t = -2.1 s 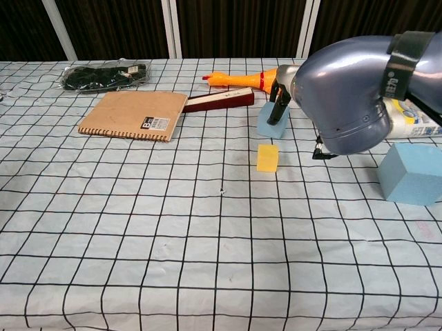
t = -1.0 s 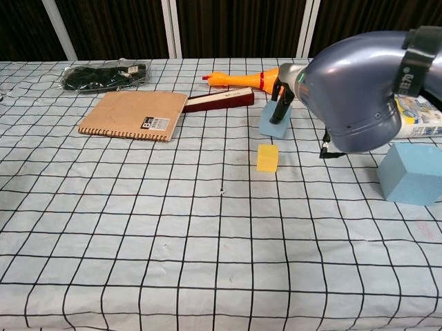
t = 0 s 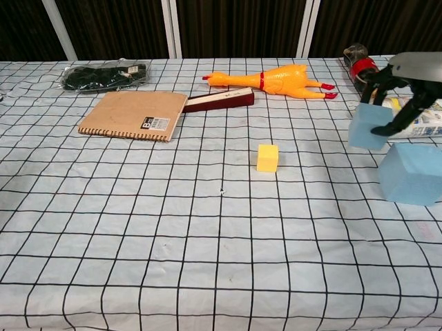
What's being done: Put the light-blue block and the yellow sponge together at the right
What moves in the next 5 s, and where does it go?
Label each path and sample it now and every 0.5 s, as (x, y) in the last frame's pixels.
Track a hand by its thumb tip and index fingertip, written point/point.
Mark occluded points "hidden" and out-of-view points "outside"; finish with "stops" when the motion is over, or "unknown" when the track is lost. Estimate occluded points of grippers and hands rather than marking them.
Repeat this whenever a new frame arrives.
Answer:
small light-blue block: (370, 127) (375, 153) (365, 170) (365, 172) (367, 170) (369, 173) (373, 176) stops
robot hand: (372, 131)/(363, 105) (378, 158)/(367, 131) (368, 177)/(355, 150) (368, 179)/(354, 152) (370, 177)/(356, 150) (373, 179)/(358, 153) (377, 182)/(362, 156) (377, 182)/(362, 156) (380, 182)/(361, 155) (381, 184)/(360, 152) (381, 184)/(354, 142)

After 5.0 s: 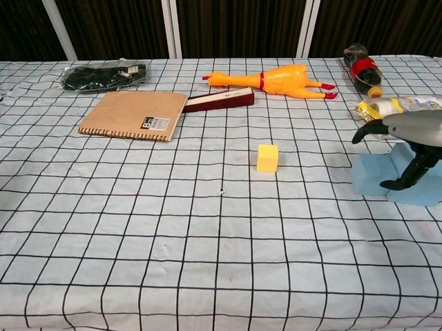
yellow sponge cube: (267, 158) (267, 158) (267, 158) (267, 158) (267, 158) (268, 157) (268, 156) (270, 151) (298, 151) (321, 159) (333, 168)
robot hand: (381, 184)/(354, 142) (346, 154)/(323, 110) (276, 151)/(265, 118) (254, 163)/(249, 138) (259, 164)/(257, 143) (262, 163)/(261, 144) (262, 162)/(262, 144) (264, 156)/(264, 139) (292, 155)/(290, 138) (316, 164)/(313, 146) (328, 174)/(325, 155)

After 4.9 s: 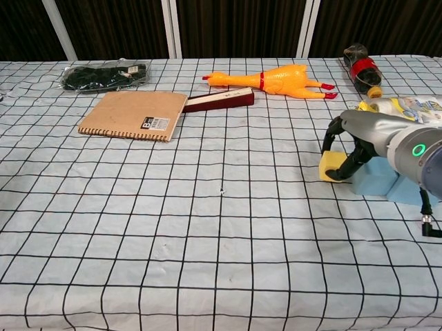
yellow sponge cube: (333, 167) (337, 173) (339, 173) (343, 173) (343, 174) (343, 174) (343, 174) (343, 174) (343, 174) (347, 174) (349, 174)
robot hand: (327, 173)/(325, 154) (332, 179)/(328, 162) (335, 179)/(330, 162) (339, 179)/(334, 162) (342, 182)/(334, 163) (343, 184)/(335, 163) (338, 179)/(328, 159) (335, 187)/(324, 166) (337, 192)/(326, 170) (343, 192)/(331, 172) (342, 190)/(330, 167)

